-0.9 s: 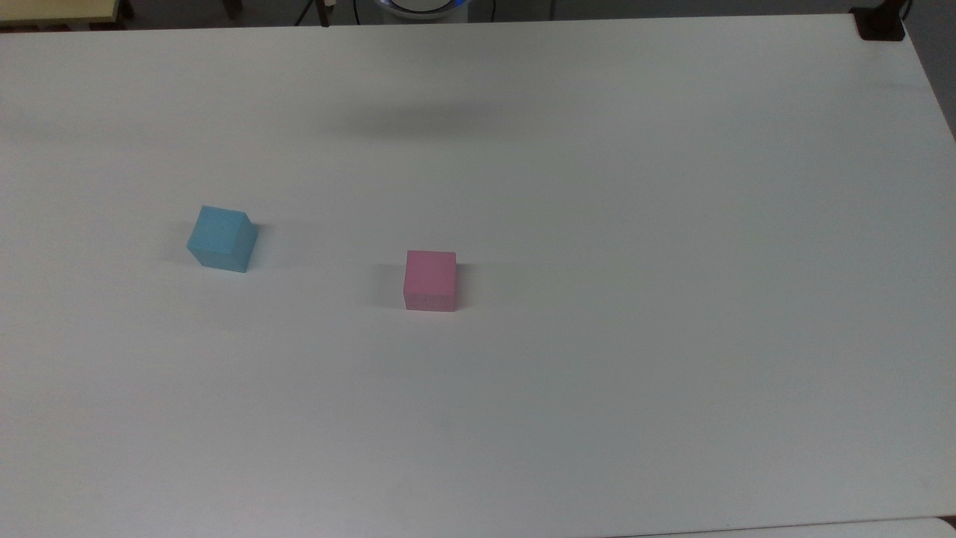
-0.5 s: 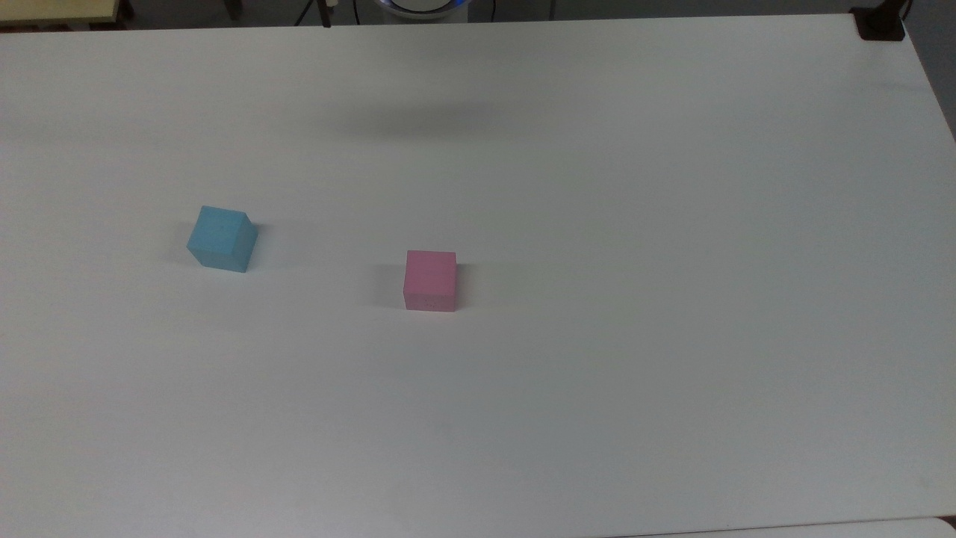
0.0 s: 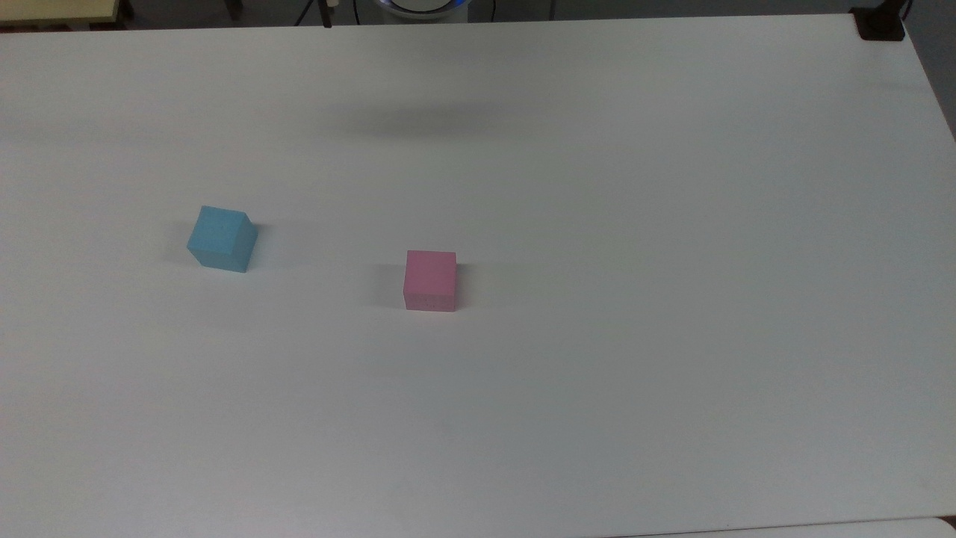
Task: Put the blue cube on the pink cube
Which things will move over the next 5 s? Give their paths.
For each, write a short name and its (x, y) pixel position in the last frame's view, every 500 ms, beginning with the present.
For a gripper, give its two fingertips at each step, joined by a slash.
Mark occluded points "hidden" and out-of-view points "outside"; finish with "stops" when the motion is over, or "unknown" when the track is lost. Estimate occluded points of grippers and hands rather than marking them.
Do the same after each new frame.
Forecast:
blue cube: (223, 239) (223, 239) (223, 239) (223, 239) (223, 239) (223, 239) (222, 239) (222, 239) (240, 240) (313, 244) (389, 249)
gripper: (241, 17)/(324, 23) (241, 18)/(324, 24) (241, 18)/(324, 24) (216, 24)/(300, 19) (184, 109)/(264, 114) (194, 196)/(265, 207) (194, 214)/(260, 230) (192, 222)/(253, 240) (208, 229)/(245, 243) (297, 228)/(337, 242) (375, 233)/(416, 244)

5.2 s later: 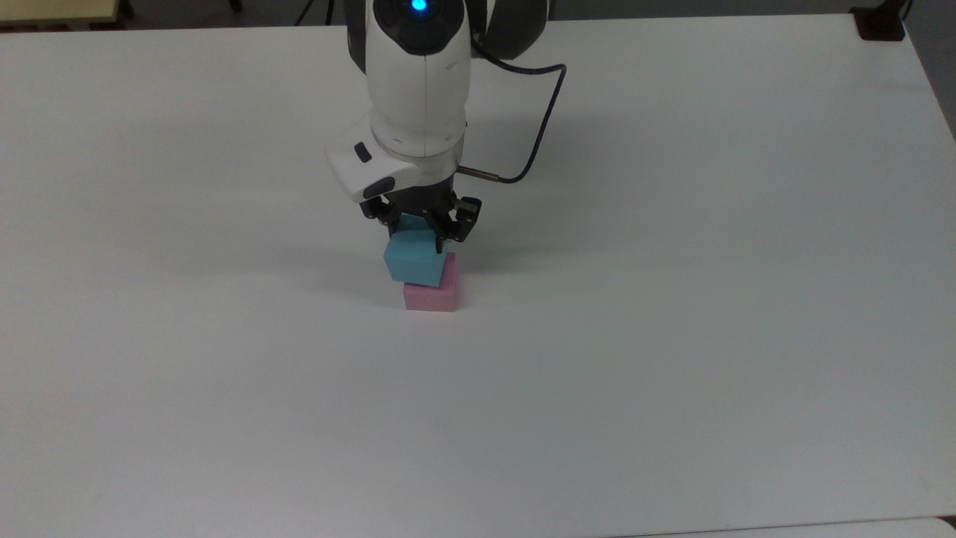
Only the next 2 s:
gripper: (396, 236)/(438, 247) (392, 233)/(457, 251) (362, 191)/(432, 215) (288, 53)/(367, 79) (245, 5)/(329, 22)

